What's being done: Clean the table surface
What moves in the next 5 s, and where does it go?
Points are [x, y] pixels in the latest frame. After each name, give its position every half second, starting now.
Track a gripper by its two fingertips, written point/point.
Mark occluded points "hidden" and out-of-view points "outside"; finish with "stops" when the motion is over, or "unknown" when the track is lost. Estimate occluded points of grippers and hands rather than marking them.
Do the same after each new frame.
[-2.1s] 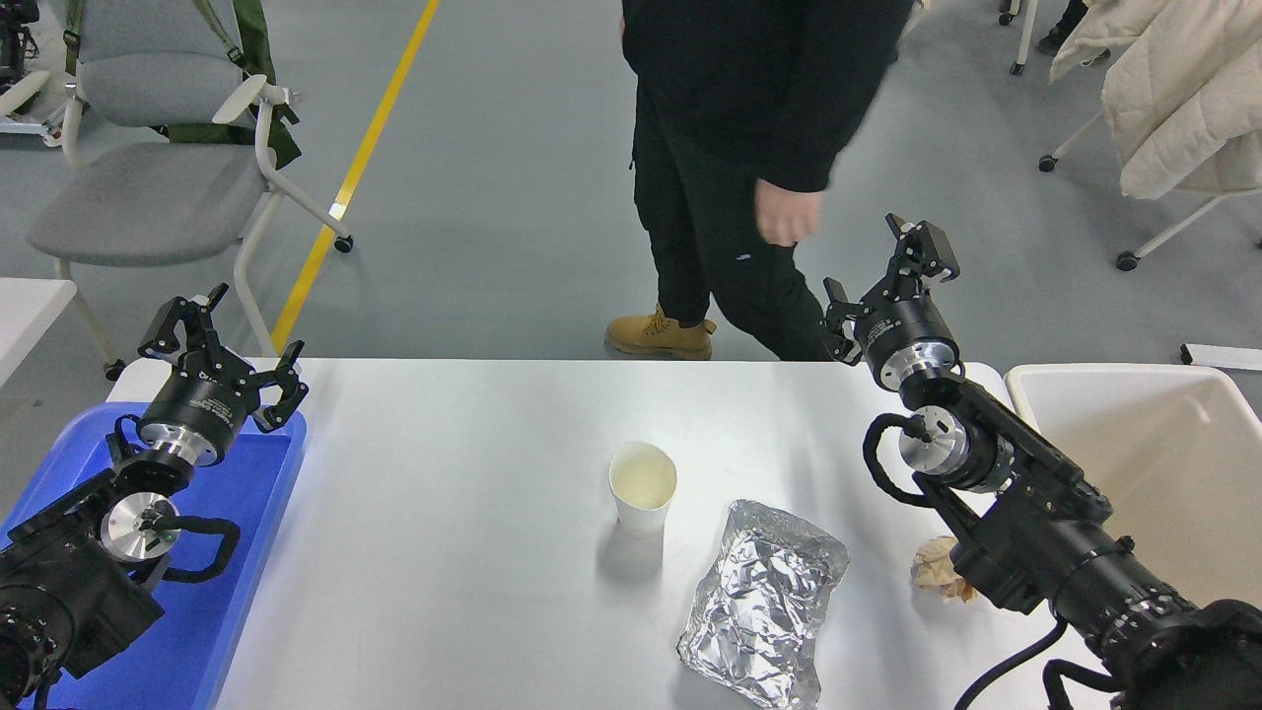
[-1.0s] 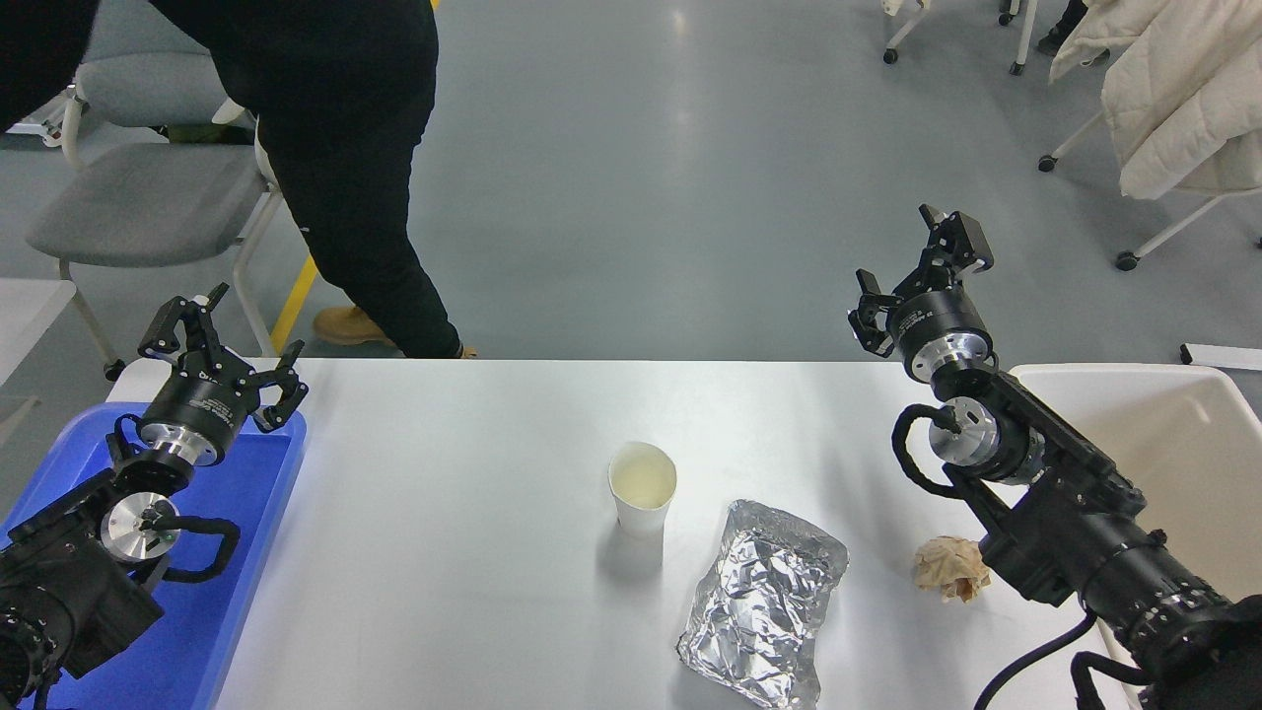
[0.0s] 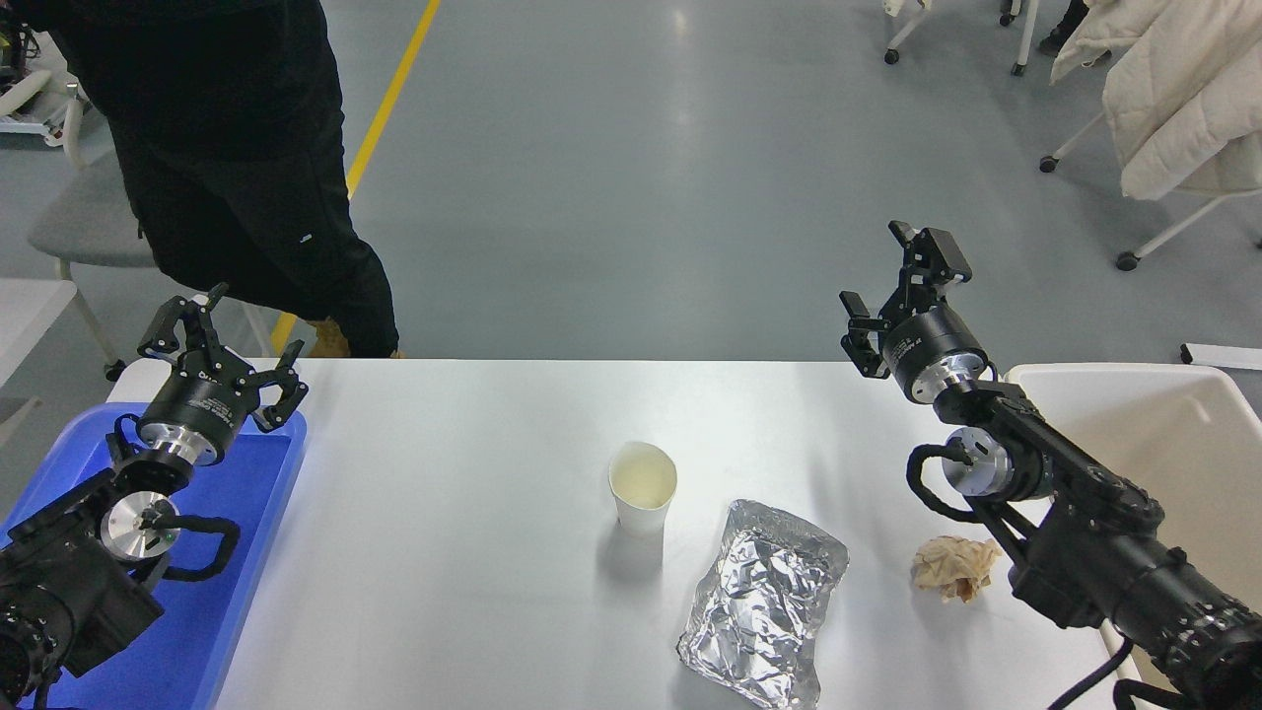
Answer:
white paper cup: [643, 487] [643, 487] [643, 487] [643, 487] [643, 487] [643, 487] [643, 486] [646, 483] [646, 482] [644, 483] [721, 436]
robot's right gripper: [899, 217]/[851, 282] [775, 297]/[797, 354] [696, 390]/[759, 415] [632, 450]/[702, 469] [613, 477]/[683, 495] [616, 475]/[682, 493] [649, 478]/[684, 488] [666, 486]/[674, 488] [666, 492]/[666, 492] [652, 496]/[652, 496] [732, 448]/[732, 448]

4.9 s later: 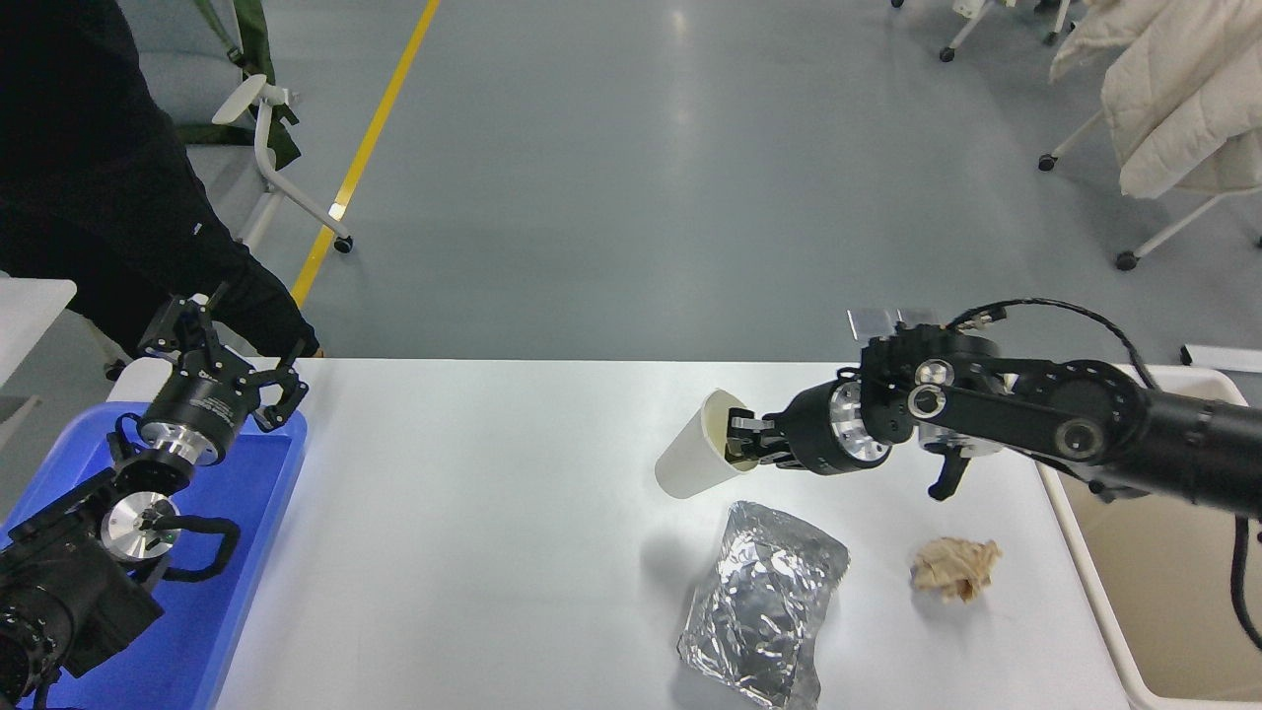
white paper cup: [702, 444] [804, 403] [934, 350] [1021, 350] [1094, 385] [1152, 442] [1173, 477] hidden hidden hidden hidden
robot's right gripper: [717, 457]/[717, 457] [821, 399]/[821, 399] [953, 350]/[953, 350] [1048, 352]/[1048, 352] [1110, 402]/[1110, 402] [1181, 455]/[1181, 455] [1164, 466]/[1209, 527] [1172, 450]/[1218, 523] [1138, 380]/[1174, 449] [998, 313]/[958, 379] [948, 293]/[879, 344]

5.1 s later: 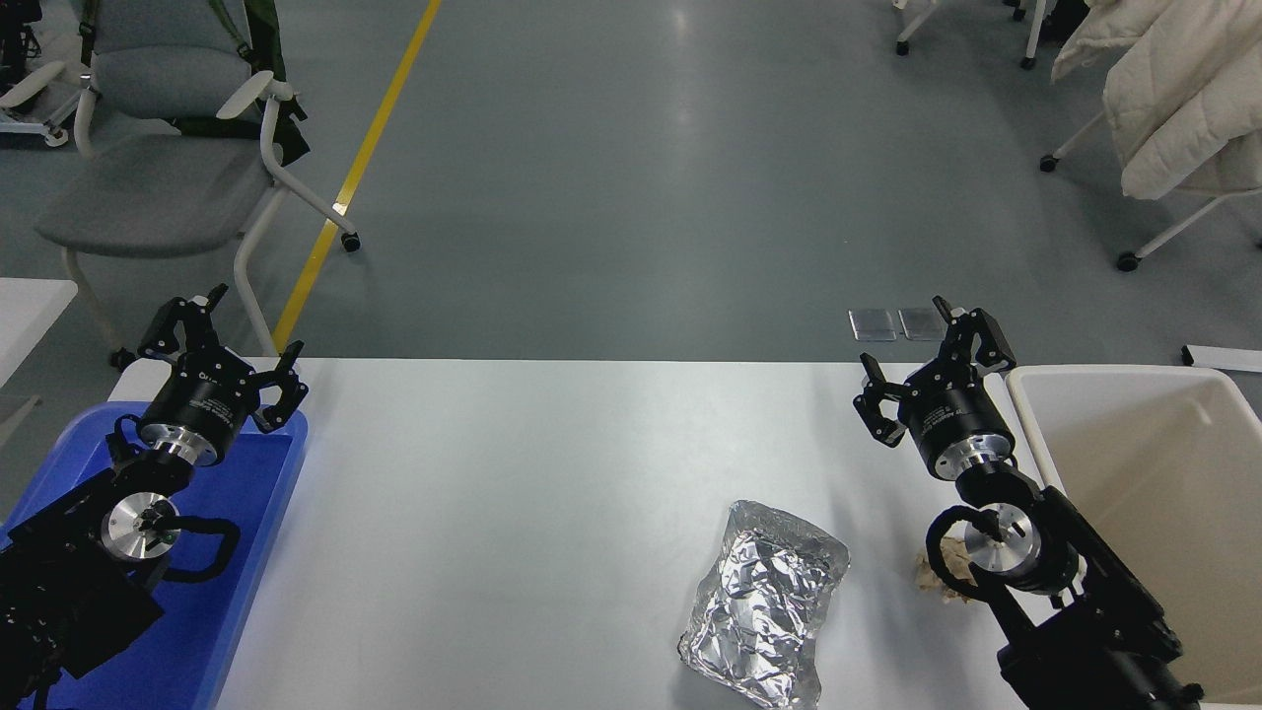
silver foil bag: [763, 602] [763, 602] [763, 602] [763, 602] [763, 602] [763, 602] [763, 602] [763, 602] [752, 599] [724, 594] [762, 584]
robot's right gripper: [939, 296]/[871, 346] [924, 301]/[858, 350] [937, 302]/[866, 351] [887, 337]/[886, 398] [887, 571]/[940, 599] [844, 635]/[906, 664] [794, 625]/[854, 657] [757, 603]/[816, 634] [759, 617]/[765, 619] [760, 614]/[760, 614] [795, 605]/[795, 605]

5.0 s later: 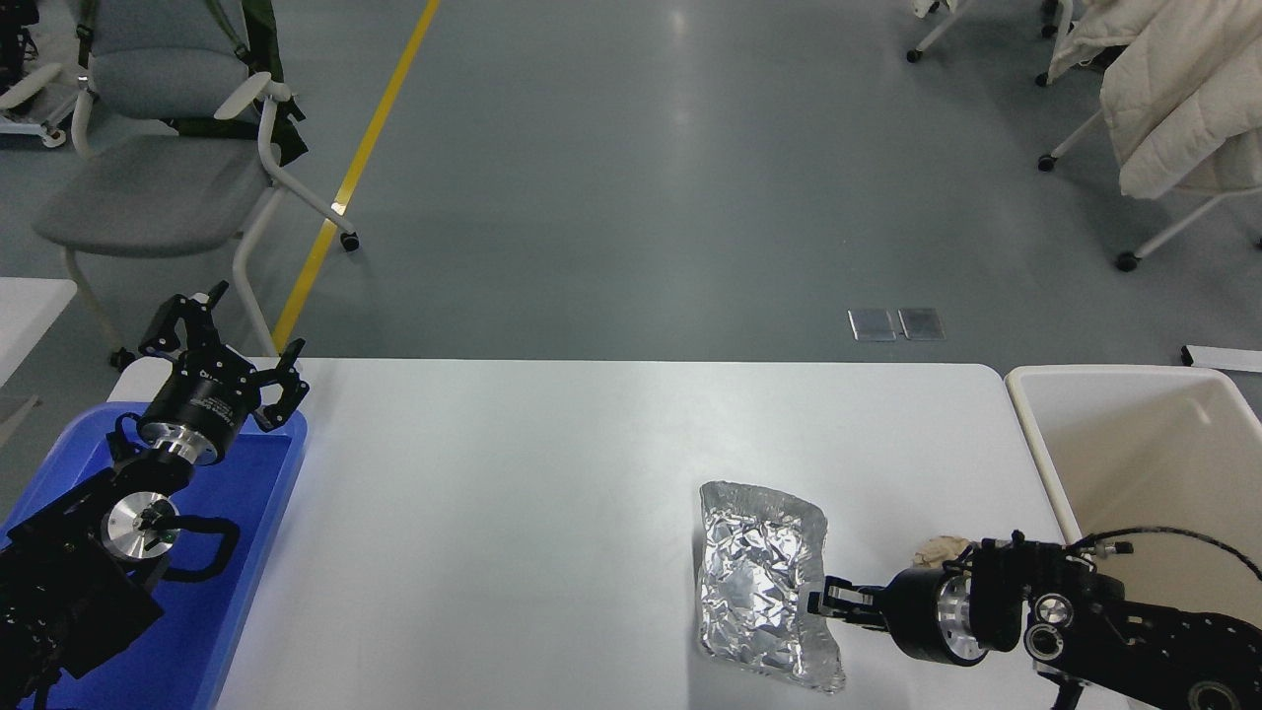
silver foil bag: [763, 584] [936, 520] [1089, 447] [1207, 374] [1209, 400] [1183, 474] [1156, 501] [1129, 548] hidden hidden hidden
robot's right gripper: [798, 604]/[798, 604] [971, 537]/[971, 537] [1180, 453]/[1180, 453] outside outside [1235, 510]/[1235, 510] [1169, 530]/[1169, 530] [1151, 476]/[1194, 548] [1086, 358]/[1096, 431] [971, 281]/[940, 352] [902, 281]/[858, 343]

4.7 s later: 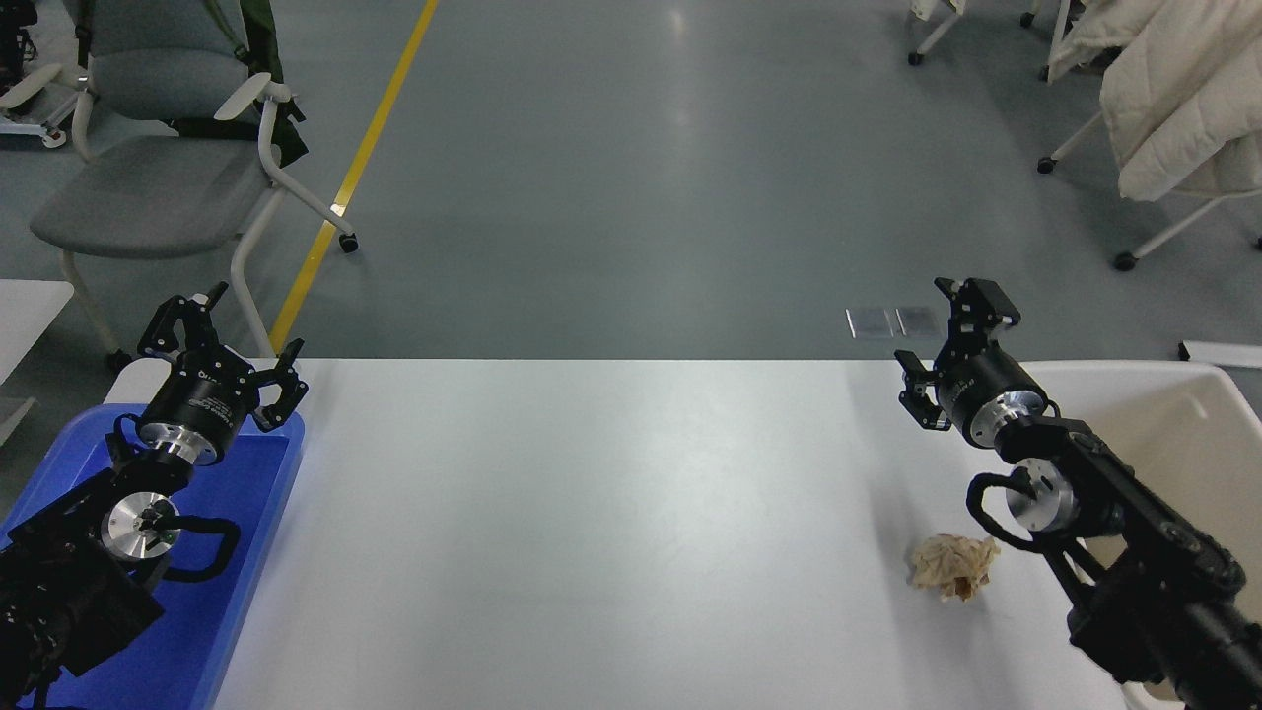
crumpled brown paper: [954, 568] [954, 568] [954, 568] [954, 568] [954, 568] [954, 568] [954, 568] [952, 566] [946, 556] [944, 554] [961, 543]
robot's right gripper: [939, 274]/[900, 342] [886, 288]/[841, 348] [884, 290]/[831, 346] [878, 283]/[842, 346] [893, 445]/[933, 493] [948, 557]/[1008, 616] [927, 544]/[982, 607] [912, 537]/[963, 600] [911, 512]/[956, 567] [914, 555]/[915, 555] [922, 556]/[922, 556]

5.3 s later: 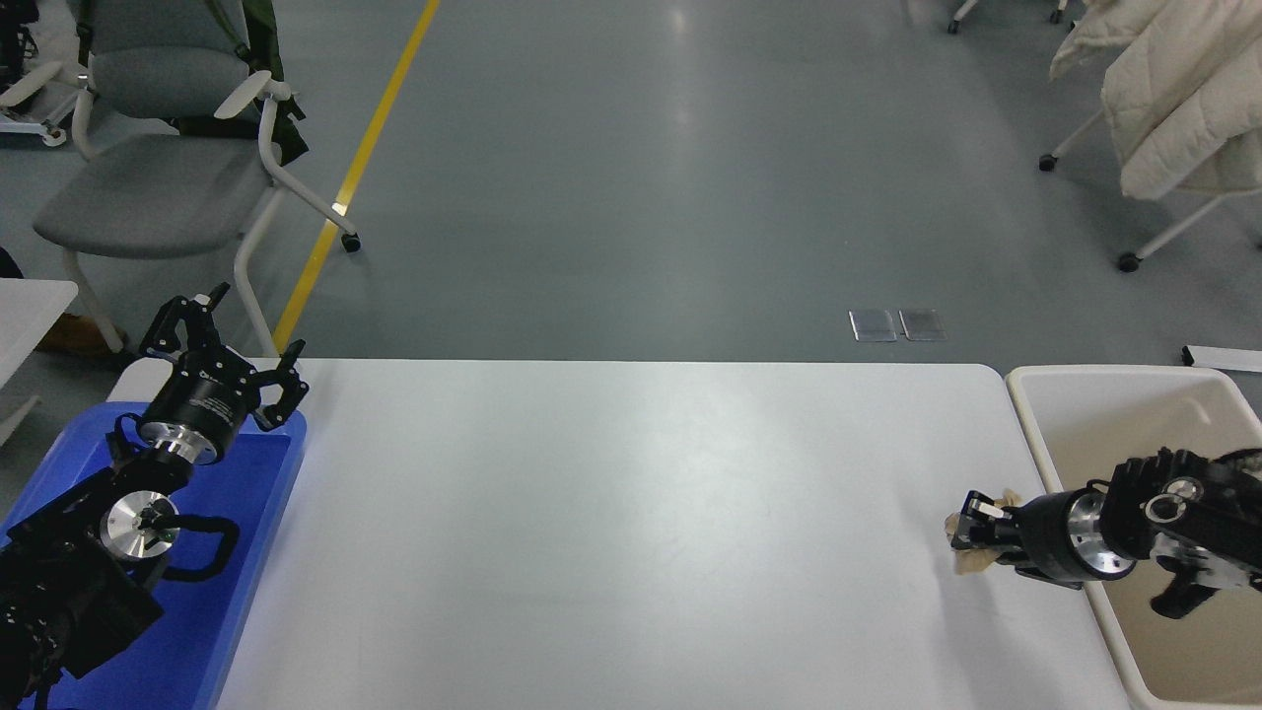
crumpled brown paper: [982, 532] [1152, 474] [1250, 462] [1257, 466] [1207, 521] [1186, 507] [1177, 495] hidden hidden hidden hidden
robot's right gripper: [959, 540]/[959, 540] [1126, 491]/[1126, 491] [1243, 476]/[1243, 476] [1244, 482]/[1244, 482] [1191, 524]/[1191, 524] [1134, 466]/[1178, 534] [1135, 452]/[1172, 522] [1127, 437]/[1149, 509] [1061, 321]/[1022, 390] [992, 263]/[926, 318] [981, 287]/[914, 335]

